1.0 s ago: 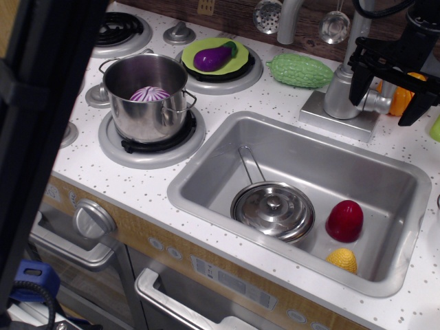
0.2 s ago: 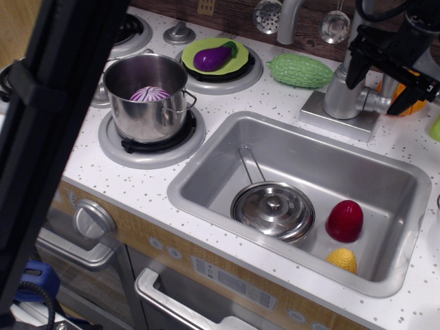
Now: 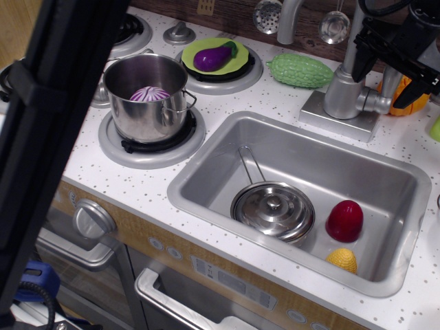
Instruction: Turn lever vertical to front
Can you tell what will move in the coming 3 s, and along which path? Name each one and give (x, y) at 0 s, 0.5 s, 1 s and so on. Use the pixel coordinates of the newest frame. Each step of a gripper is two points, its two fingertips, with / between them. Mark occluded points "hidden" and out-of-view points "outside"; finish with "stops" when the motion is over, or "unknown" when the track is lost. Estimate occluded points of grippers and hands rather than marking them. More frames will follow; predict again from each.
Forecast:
silver faucet lever: (388, 84) (388, 84) (388, 84) (388, 85) (388, 87) (384, 98) (383, 102)
black gripper: (357, 81)/(398, 107) (364, 72)/(405, 97) (378, 54)/(418, 78) (383, 60)/(412, 75) (388, 66)/(406, 72) (382, 84)/(401, 89) (378, 93)/(399, 96)

